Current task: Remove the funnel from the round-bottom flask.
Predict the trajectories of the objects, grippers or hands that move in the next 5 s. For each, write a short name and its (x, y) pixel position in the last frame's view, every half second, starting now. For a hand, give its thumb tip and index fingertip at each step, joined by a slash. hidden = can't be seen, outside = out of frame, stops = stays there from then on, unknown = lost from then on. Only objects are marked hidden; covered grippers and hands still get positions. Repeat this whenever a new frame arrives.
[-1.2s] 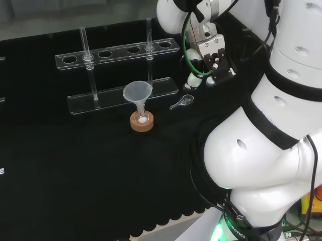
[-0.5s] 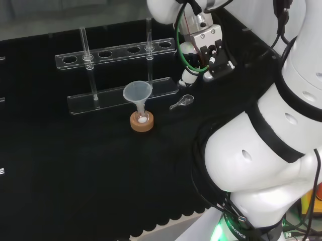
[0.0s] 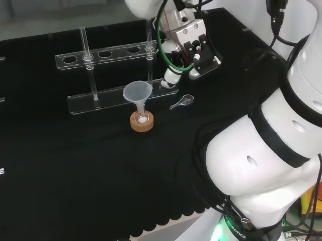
translucent plastic funnel: (138, 96) (138, 96) (138, 96) (138, 96) (138, 96) (138, 96) (139, 96) (139, 96) (142, 90) (144, 84) (145, 79)
robot hand: (165, 87)/(160, 58) (155, 94)/(150, 63) (145, 100)/(139, 68) (137, 105)/(129, 72) (135, 110)/(125, 78) (136, 112)/(127, 83) (138, 111)/(131, 87) (140, 110)/(136, 91) (141, 103)/(138, 84) (142, 96)/(139, 77) (143, 90)/(141, 72)

